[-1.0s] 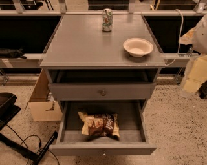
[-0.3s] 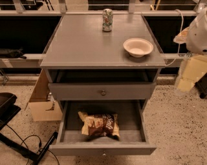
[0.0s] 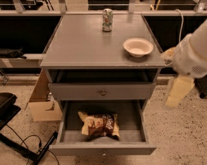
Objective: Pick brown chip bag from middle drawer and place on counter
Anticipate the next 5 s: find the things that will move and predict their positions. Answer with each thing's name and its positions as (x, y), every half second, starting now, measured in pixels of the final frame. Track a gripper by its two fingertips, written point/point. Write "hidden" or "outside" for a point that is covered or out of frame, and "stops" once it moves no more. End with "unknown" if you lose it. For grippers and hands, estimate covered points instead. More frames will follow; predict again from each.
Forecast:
brown chip bag: (100, 125) (100, 125) (100, 125) (100, 125) (100, 125) (100, 125) (99, 126) (97, 127) (93, 129) (88, 126) (80, 102)
robot gripper: (169, 108)/(161, 56) (150, 123)/(145, 78) (131, 127)/(131, 90) (127, 128)/(126, 92) (115, 131)/(114, 98) (105, 134)/(104, 105) (99, 133)/(100, 112) (95, 130)/(96, 117) (92, 130)/(93, 121) (87, 129)/(87, 120) (79, 104)/(80, 97)

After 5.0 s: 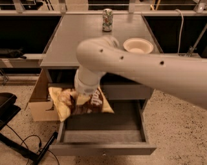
brown chip bag: (80, 102) (74, 76) (70, 53) (68, 42) (71, 37) (79, 25) (85, 18) (82, 20) (82, 20) (83, 28) (82, 37)
robot gripper: (79, 104)/(80, 97) (72, 78)/(73, 71) (68, 54)/(69, 48) (66, 43)/(66, 37) (69, 39)/(69, 33) (77, 27)/(77, 22) (83, 19)/(83, 15) (80, 21)/(80, 17) (80, 22)/(80, 17) (81, 26)/(80, 14) (82, 34)/(80, 8)

